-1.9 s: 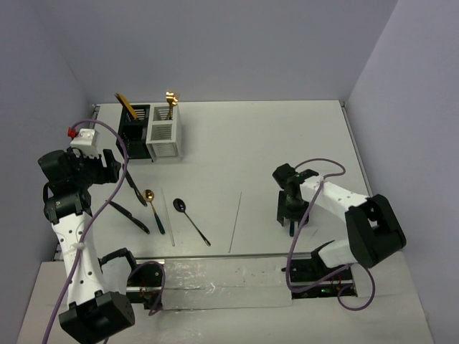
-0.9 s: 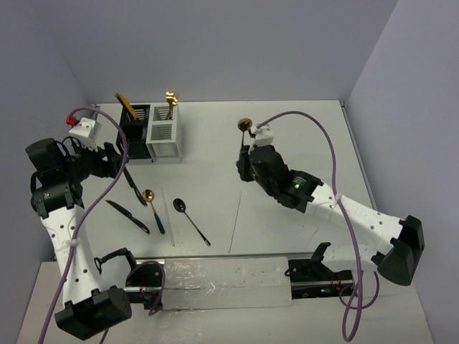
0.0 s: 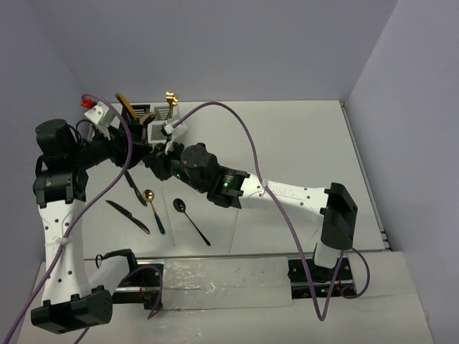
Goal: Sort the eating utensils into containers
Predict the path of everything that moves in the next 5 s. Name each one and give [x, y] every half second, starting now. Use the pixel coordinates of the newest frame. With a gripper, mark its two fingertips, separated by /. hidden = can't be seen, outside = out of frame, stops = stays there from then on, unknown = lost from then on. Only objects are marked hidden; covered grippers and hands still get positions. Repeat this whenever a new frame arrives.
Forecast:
gold spoon with green handle: [147, 140] [135, 140] [122, 123] [115, 112] [120, 119] [126, 128] [127, 131] stops
white chopstick: [235, 221] [235, 221] [235, 221] [235, 221] [235, 221] [235, 221] [235, 221] [235, 221] [234, 222] [234, 222] [217, 171]
robot's left gripper: [138, 136]/[151, 146] [146, 142]/[147, 143] [125, 118]/[127, 118] [124, 109]/[126, 109] [126, 113]/[127, 113] [125, 120]/[131, 120] [112, 114]/[125, 112] [101, 112]/[120, 116] [112, 143]/[130, 147] [114, 143]/[131, 148] [117, 146]/[133, 150]
robot's right gripper: [144, 158]/[147, 156] [135, 162]/[137, 159] [151, 164]/[171, 150] [184, 183]/[204, 170] [189, 183]/[209, 171] [197, 182]/[218, 171] [219, 176]/[243, 173] [236, 200]/[252, 200] [231, 219]/[244, 218] [235, 221]/[235, 221] [227, 183]/[227, 183]

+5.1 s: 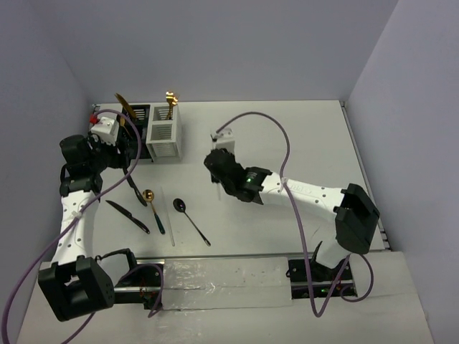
white chopstick: [215, 165] [200, 153] [185, 141] [172, 129] [171, 125] stops
black spoon: [190, 220] [190, 220] [190, 220] [190, 220] [190, 220] [190, 220] [190, 220] [190, 220] [192, 203] [157, 159] [146, 161]
robot's left gripper: [117, 146]/[133, 150] [108, 158]/[125, 159] [107, 158]/[123, 158] [104, 157]/[120, 158] [91, 157]/[111, 158] [95, 169]/[118, 170] [95, 169]/[118, 171] [94, 167]/[118, 169] [112, 159]/[131, 163] [129, 153]/[142, 157] [134, 144]/[143, 147]
robot's right gripper: [217, 166]/[217, 166] [161, 88]/[161, 88] [162, 114]/[162, 114] [160, 134]/[179, 129] [155, 164]/[177, 155] [181, 221]/[197, 210] [190, 227]/[198, 222] [189, 219]/[189, 219] [191, 197]/[191, 197] [155, 156]/[155, 156] [143, 159]/[143, 159]

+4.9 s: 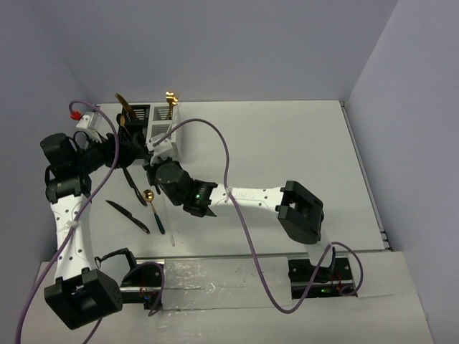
black spoon: [146, 162] [143, 159] [141, 154] [120, 131] [117, 113] [118, 126] [123, 145] stops
robot's left gripper: [132, 146]/[142, 148] [136, 144]/[144, 146] [143, 145]/[143, 145] [128, 121]/[128, 121] [118, 98]/[118, 98] [121, 109]/[125, 108] [98, 96]/[113, 93] [130, 131]/[144, 132] [157, 188]/[169, 194] [156, 204]/[167, 210] [160, 203]/[170, 208]
robot's right gripper: [146, 160]/[146, 160] [141, 157]/[141, 157] [138, 154]/[138, 154] [146, 156]/[170, 145] [174, 165]/[198, 155] [179, 169]/[202, 160] [185, 172]/[208, 164] [189, 181]/[212, 172] [194, 199]/[216, 191] [198, 201]/[221, 192] [202, 199]/[225, 191]

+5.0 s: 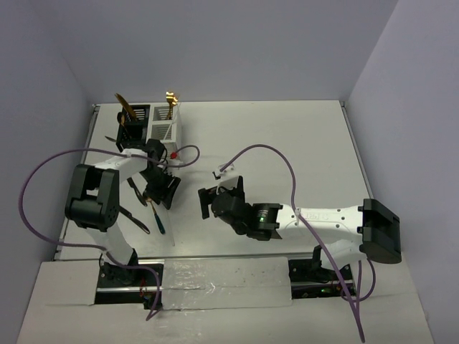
white chopstick: [168, 216] [169, 216] [175, 214] [189, 205] [193, 203] [192, 203] [192, 203] [193, 199] [194, 168] [160, 117] [164, 121]
robot's left gripper: [160, 203]/[170, 208] [167, 200]/[171, 201] [181, 199]/[182, 199] [203, 189]/[207, 192] [194, 192]/[199, 196] [195, 195]/[198, 198] [195, 199]/[198, 202] [198, 200]/[198, 200] [199, 162]/[199, 162] [162, 107]/[162, 107] [170, 108]/[170, 108]
robot's right gripper: [201, 199]/[225, 191] [205, 197]/[229, 188] [211, 189]/[236, 182] [219, 188]/[244, 182] [223, 187]/[248, 182] [229, 186]/[254, 182] [232, 185]/[258, 181] [235, 184]/[261, 181] [237, 182]/[263, 180] stops

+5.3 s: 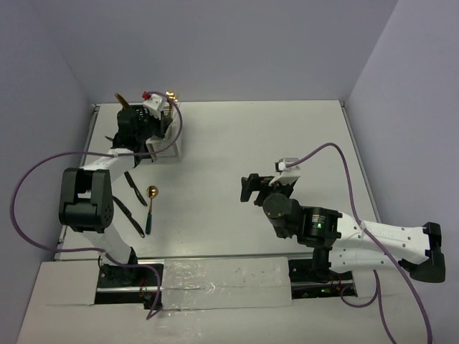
gold spoon with green handle: [151, 209] [151, 209] [151, 209] [151, 209] [153, 209] [154, 202] [141, 150] [122, 112] [127, 121] [134, 129] [139, 130]
robot's left gripper: [172, 119]/[172, 119] [156, 115]/[173, 124] [142, 188]/[156, 195] [144, 212]/[154, 219] [148, 217]/[153, 221] [152, 217]/[153, 218] [144, 156]/[146, 157] [124, 111]/[126, 111] [126, 120]/[128, 120] [128, 131]/[129, 131] [123, 131]/[139, 130]
robot's right gripper: [243, 177]/[269, 176] [243, 179]/[269, 177] [244, 183]/[270, 181] [251, 187]/[275, 186] [252, 187]/[276, 186] [254, 186]/[277, 186] [257, 185]/[280, 186] stops

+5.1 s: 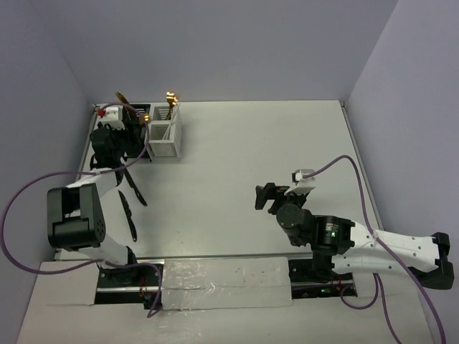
black knife: [128, 216] [128, 216] [128, 216] [128, 216] [127, 218] [124, 219] [122, 214] [123, 208] [124, 207] [124, 196] [123, 178]
black knife: [133, 185] [133, 185] [133, 185] [133, 185] [139, 184] [144, 183] stops
robot's left gripper: [122, 129]/[138, 129] [107, 119]/[129, 121] [121, 200]/[138, 204] [125, 219]/[138, 221] [127, 220]/[132, 221] [121, 221]/[124, 222] [120, 216]/[122, 217] [121, 209]/[123, 210] [121, 207]/[123, 207] [124, 205]/[126, 206] [123, 176]/[125, 177]
robot's right gripper: [258, 186]/[283, 186] [256, 187]/[280, 187] [248, 195]/[272, 191] [250, 196]/[274, 192] [252, 196]/[275, 192] [253, 195]/[277, 191] stops

